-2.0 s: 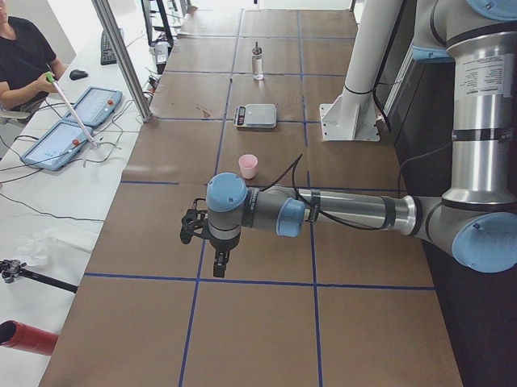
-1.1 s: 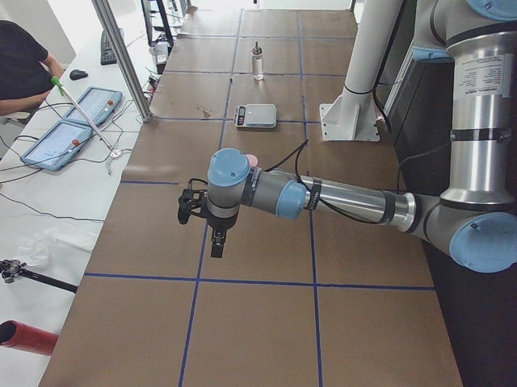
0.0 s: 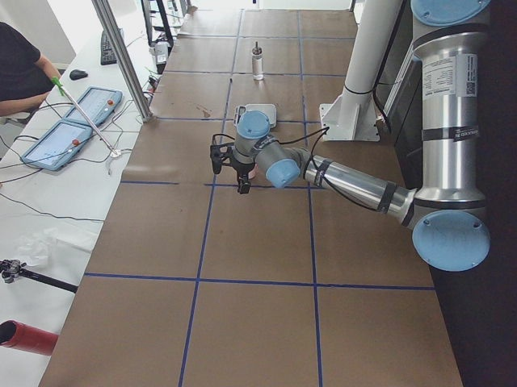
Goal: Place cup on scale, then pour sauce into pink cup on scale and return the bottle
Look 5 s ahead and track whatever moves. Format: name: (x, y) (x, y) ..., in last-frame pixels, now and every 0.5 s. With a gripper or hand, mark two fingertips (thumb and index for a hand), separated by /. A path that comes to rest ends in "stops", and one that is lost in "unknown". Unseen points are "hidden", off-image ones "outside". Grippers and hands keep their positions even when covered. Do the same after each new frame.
pink cup: (248, 166) (248, 166) (248, 166) (248, 166) (248, 166) (248, 166) (248, 166) (247, 162) (243, 140) (239, 118) (243, 111)
robot's left gripper: (241, 190)/(237, 168) (253, 179)/(247, 159) (250, 174)/(244, 156) (251, 175)/(245, 158) (251, 177)/(246, 160) (254, 177)/(248, 160) (254, 177)/(250, 164) (252, 175)/(249, 167) (249, 160)/(249, 160) (244, 127)/(244, 127) (248, 106)/(248, 105)

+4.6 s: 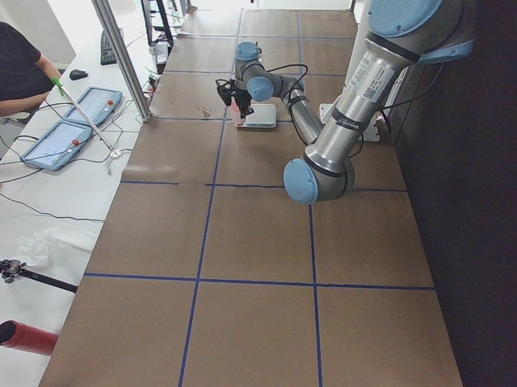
pink cup: (238, 113) (245, 110) (251, 108) (257, 106) stops
robot's left gripper: (243, 119)/(243, 118) (252, 105)/(251, 105) (261, 109)/(261, 108) (263, 110)/(262, 108) (270, 104)/(261, 92) (263, 95)/(255, 80) (245, 101)/(239, 84) (226, 123)/(226, 106) (205, 158)/(211, 141) (197, 185)/(208, 168) (190, 202)/(203, 185)
robot's right gripper: (253, 3)/outside outside (259, 0)/outside (265, 6)/(267, 1) (271, 18)/(274, 11) (276, 38)/(279, 30) (277, 52)/(278, 44) (274, 56)/(274, 48) (270, 64)/(270, 55) (267, 67)/(267, 57) (264, 71)/(264, 61)

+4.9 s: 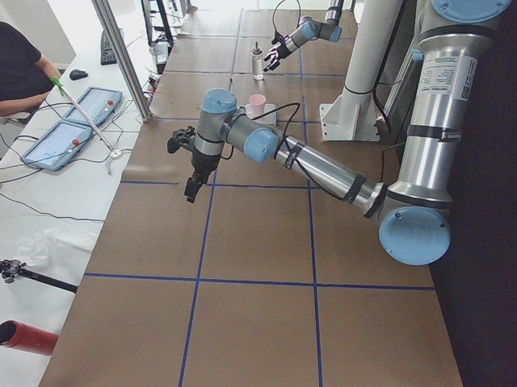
clear glass sauce bottle: (257, 63) (257, 63) (257, 63) (256, 63) (255, 62) (252, 61) (249, 58) (246, 55) (249, 57) (255, 61) (257, 65)
robot's left gripper: (191, 201)/(203, 184) (190, 203)/(202, 186) (189, 204)/(202, 187) (189, 204)/(202, 186) (189, 203)/(201, 185) (190, 202)/(202, 184) (190, 204)/(202, 185) (199, 232)/(214, 212) (202, 258)/(217, 235) (213, 288)/(228, 262) (207, 285)/(223, 259)
robot's right gripper: (265, 70)/(265, 61) (263, 71)/(263, 61) (259, 70)/(260, 60) (257, 70)/(258, 60) (254, 72)/(255, 62) (249, 69)/(250, 62) (246, 61)/(245, 54) (242, 62)/(240, 53) (248, 69)/(245, 58) (251, 71)/(248, 59) (253, 73)/(250, 61)

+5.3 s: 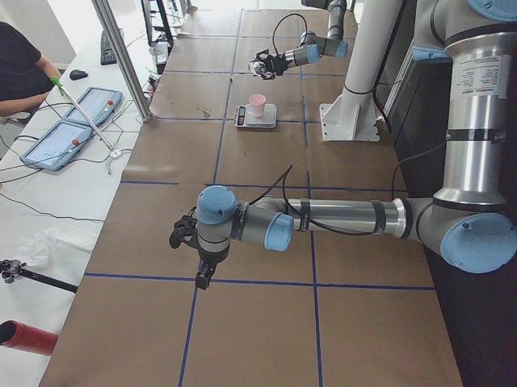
clear glass sauce bottle: (257, 68) (254, 70) (252, 73) (250, 72) (248, 70) (249, 70) (249, 71) (251, 71) (252, 67) (253, 61) (256, 56)
robot's left gripper: (206, 284)/(219, 257) (206, 284)/(218, 257) (205, 285)/(218, 258) (204, 285)/(217, 258) (204, 284)/(217, 257) (204, 284)/(216, 257) (203, 282)/(216, 256) (203, 281)/(216, 254) (203, 281)/(216, 254) (201, 278)/(215, 251) (199, 271)/(213, 245)
robot's right gripper: (254, 75)/(250, 62) (253, 82)/(249, 70) (248, 78)/(244, 67) (245, 73)/(242, 63) (243, 68)/(240, 61) (243, 66)/(240, 61) (244, 69)/(241, 61) (245, 73)/(243, 63) (248, 71)/(245, 59) (250, 69)/(247, 56) (252, 62)/(250, 50)

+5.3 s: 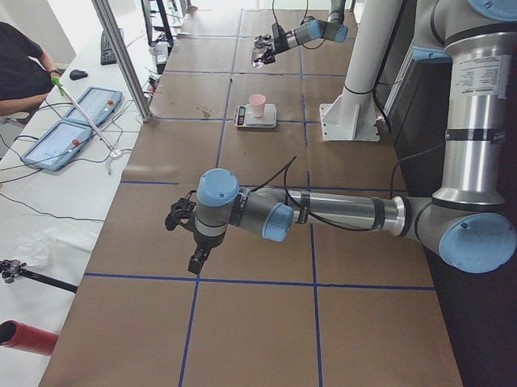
human hand on the left: outside outside outside (33, 92)/(37, 97) (37, 91)/(41, 96) (41, 91)/(45, 95) stops
human hand on the right: outside outside outside (36, 96)/(43, 98) (40, 93)/(45, 95) (44, 91)/(47, 93) stops
robot's right gripper: (254, 61)/(253, 50) (255, 61)/(254, 53) (250, 59)/(251, 53) (246, 62)/(248, 56) (247, 63)/(249, 57) (248, 65)/(250, 58) (249, 66)/(251, 60) (249, 67)/(252, 58) (254, 69)/(256, 60) (267, 68)/(269, 57) (284, 60)/(285, 47)

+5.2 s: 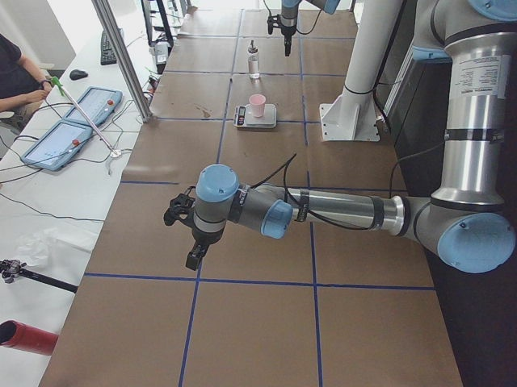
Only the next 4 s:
robot's left gripper: (195, 265)/(210, 240) (194, 263)/(210, 239) (194, 263)/(210, 238) (196, 265)/(211, 240) (210, 282)/(223, 256) (217, 294)/(227, 266) (217, 290)/(226, 262) stops
robot's right gripper: (288, 55)/(288, 41) (281, 35)/(279, 24) (259, 14)/(256, 5) (250, 5)/outside (255, 11)/(253, 5) (261, 14)/(259, 8) stops

